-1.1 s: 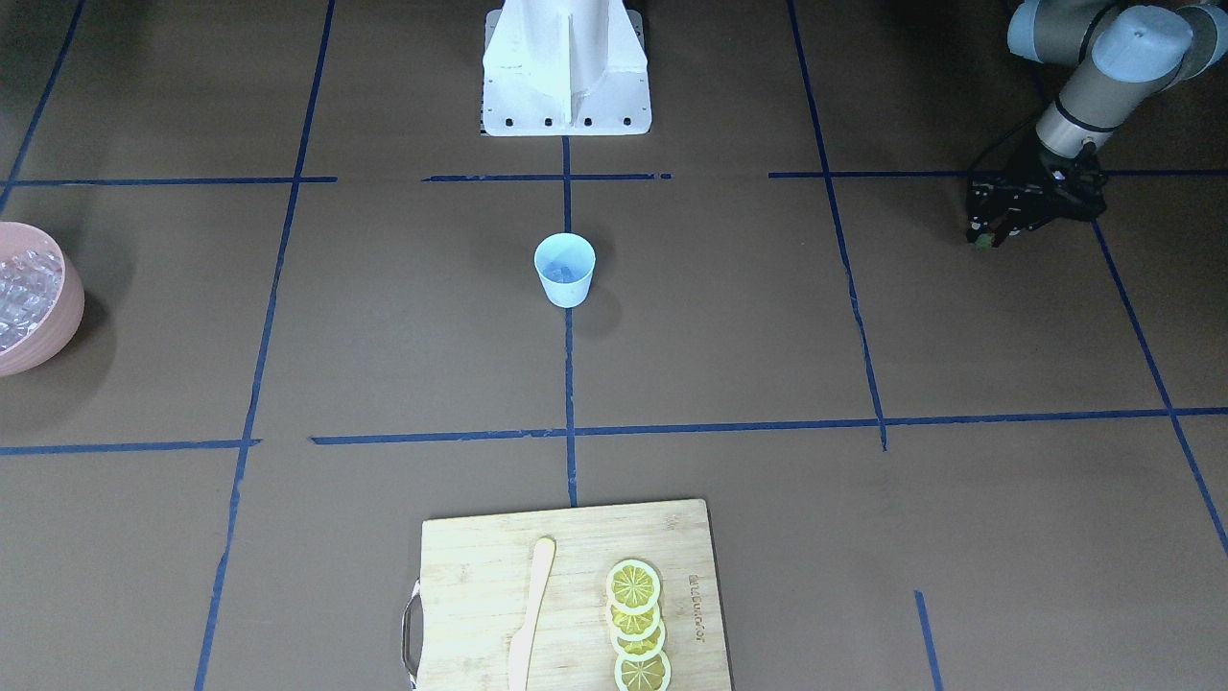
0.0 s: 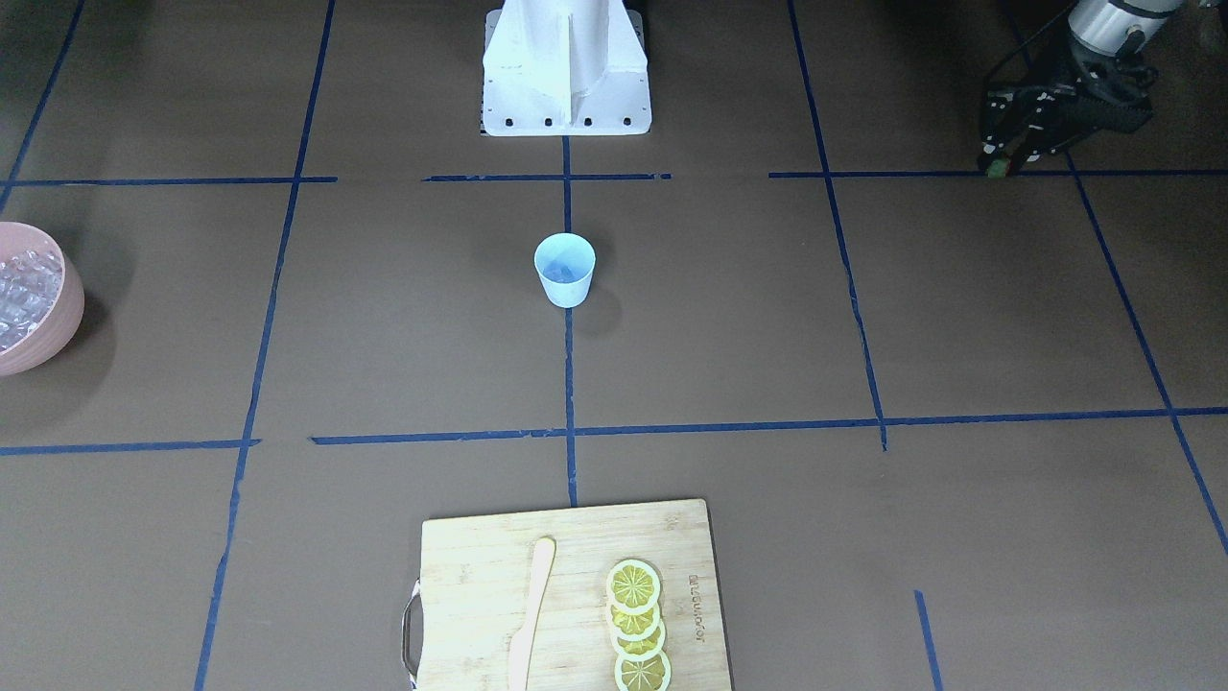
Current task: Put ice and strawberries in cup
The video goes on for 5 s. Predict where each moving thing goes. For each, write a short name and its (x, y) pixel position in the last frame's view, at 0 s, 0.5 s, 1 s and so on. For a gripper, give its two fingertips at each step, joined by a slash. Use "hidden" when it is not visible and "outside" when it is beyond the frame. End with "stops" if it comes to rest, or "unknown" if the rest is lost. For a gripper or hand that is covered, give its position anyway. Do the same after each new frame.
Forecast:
strawberry with green top: (1000, 167) (910, 134) (720, 162) (643, 194) (603, 224) (563, 255) (567, 264) (571, 272) stops
robot's left gripper: (1008, 145)/(983, 140) (928, 141)/(900, 137) (733, 164)/(706, 165) (610, 228)/(584, 231) (575, 263)/(551, 266) (576, 265)/(550, 268) (594, 256)/(532, 265) (645, 245)/(575, 247) (815, 236)/(740, 226) (1044, 243)/(962, 222) (1224, 242)/(1144, 219)

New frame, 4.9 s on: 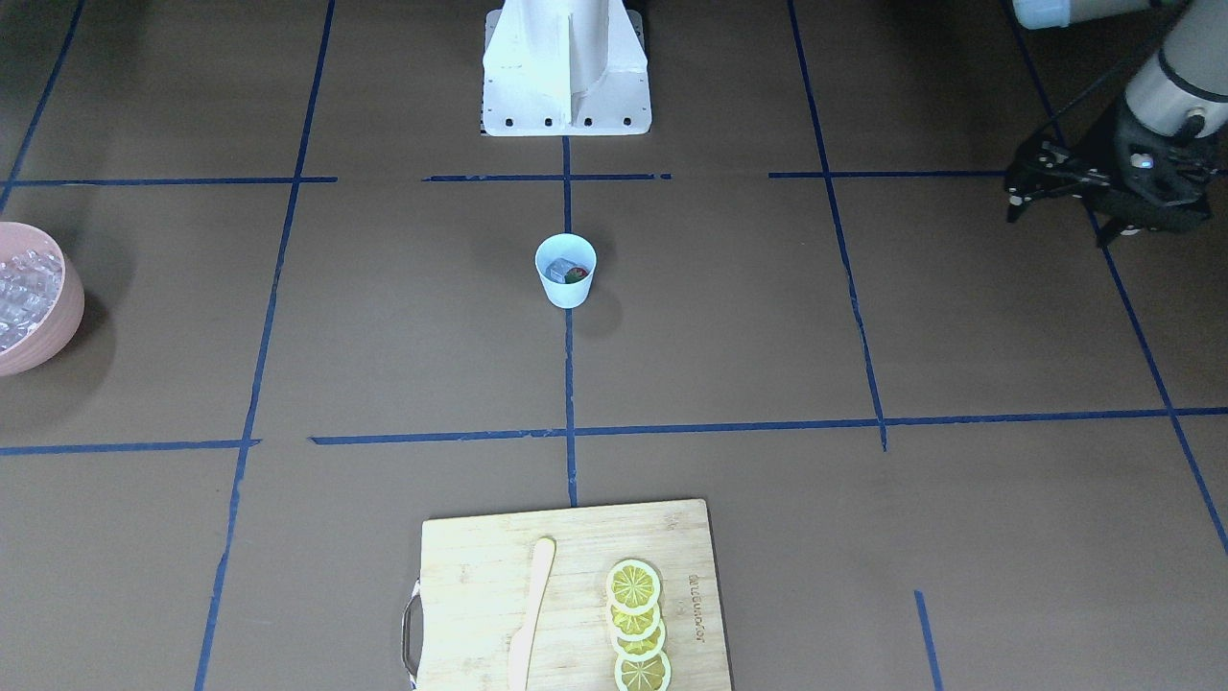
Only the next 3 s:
robot's left gripper: (1185, 242)/(1103, 219) outside outside outside stops

